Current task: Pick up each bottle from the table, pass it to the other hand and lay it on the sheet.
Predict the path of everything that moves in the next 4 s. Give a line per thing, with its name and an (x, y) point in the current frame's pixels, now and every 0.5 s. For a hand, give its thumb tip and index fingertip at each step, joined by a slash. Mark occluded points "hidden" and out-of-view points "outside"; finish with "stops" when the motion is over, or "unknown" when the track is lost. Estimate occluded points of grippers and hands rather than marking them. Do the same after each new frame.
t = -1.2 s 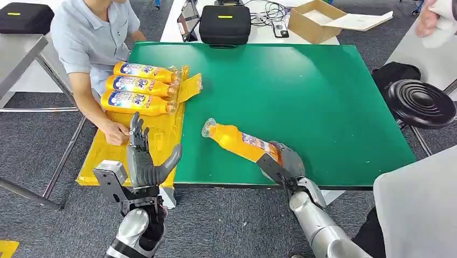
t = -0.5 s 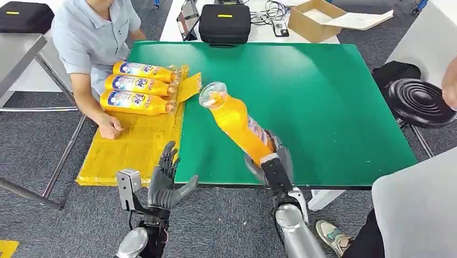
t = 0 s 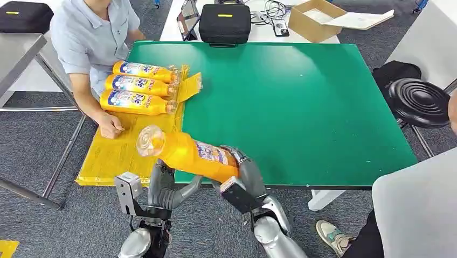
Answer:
orange bottle: (193, 155) (187, 159) (181, 162) (166, 154) (151, 145) (157, 143) (154, 147) (156, 147) (160, 147)
white bottle: hidden hidden hidden hidden (431, 90) (348, 96) (324, 111) (356, 90) (388, 66)
left robot hand: (200, 176)/(166, 145) (202, 176)/(179, 144) (204, 176)/(191, 143) (188, 165)/(164, 145) (171, 153)/(137, 147) (166, 158)/(156, 131) (165, 159)/(159, 131) (174, 162)/(170, 130) (183, 166)/(182, 128)
right robot hand: (214, 181)/(222, 147) (211, 183)/(214, 152) (208, 185)/(206, 157) (210, 194)/(216, 155) (212, 204)/(227, 152) (241, 197)/(250, 151) (246, 193)/(249, 150) (244, 192)/(245, 151) (243, 191)/(243, 152)
human hand on the left: (122, 129)/(117, 133) (117, 129)/(114, 134) (111, 128)/(111, 134) (106, 127)/(104, 133) (101, 126)/(96, 131) (104, 115)/(102, 120) (106, 110)/(105, 115) stops
human hand on the right: outside outside outside outside (396, 86)/(382, 110) (333, 74)/(318, 81) (313, 88)/(296, 92) (359, 70)/(324, 77) (407, 48)/(353, 58)

